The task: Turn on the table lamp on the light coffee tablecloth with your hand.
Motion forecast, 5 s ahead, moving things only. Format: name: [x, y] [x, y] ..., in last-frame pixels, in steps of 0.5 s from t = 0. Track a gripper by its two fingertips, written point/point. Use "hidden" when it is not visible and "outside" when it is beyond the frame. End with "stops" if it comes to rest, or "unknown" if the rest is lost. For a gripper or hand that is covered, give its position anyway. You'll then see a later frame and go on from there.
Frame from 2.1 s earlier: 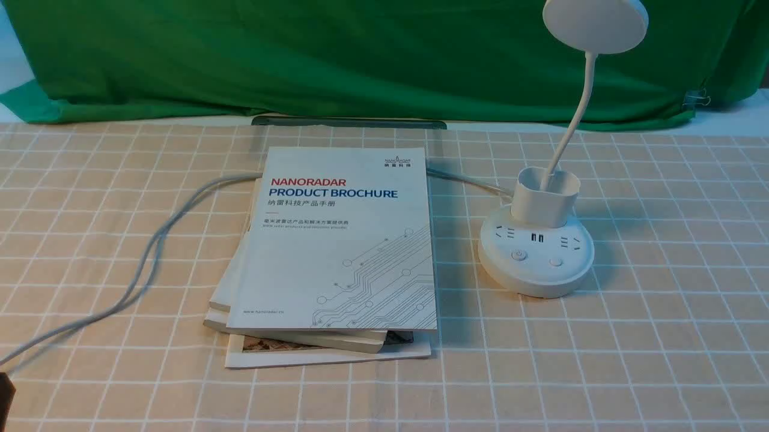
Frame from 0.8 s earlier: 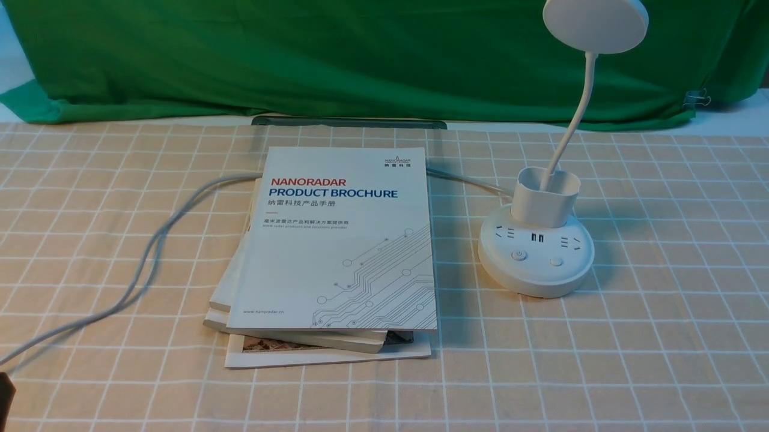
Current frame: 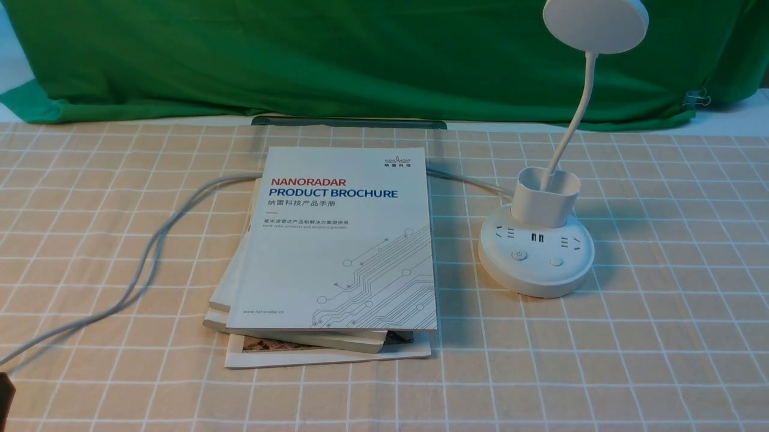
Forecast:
robot's right gripper: outside outside outside [640, 266]/[642, 265] [576, 250]/[578, 250] [565, 253]/[567, 252] [553, 249]/[555, 248] [551, 260]/[553, 259] [551, 255]/[553, 254] [563, 250]/[565, 249] [555, 251]/[557, 250]

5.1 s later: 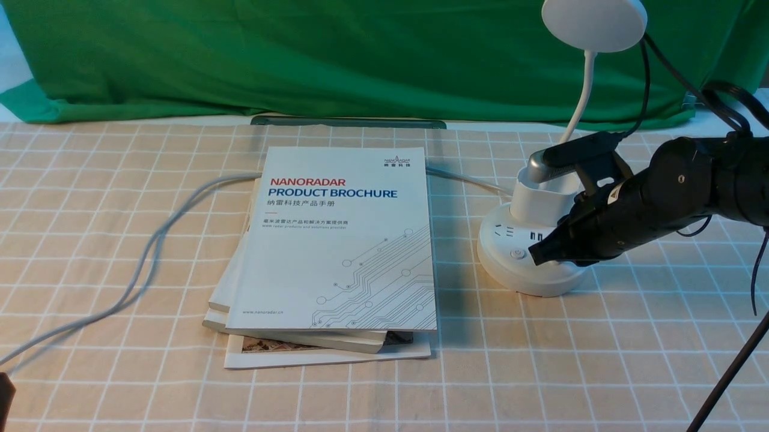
robot's right gripper: [555, 251]/[557, 251] [548, 252]/[550, 251] [590, 218]/[592, 217] outside outside outside outside outside outside outside outside

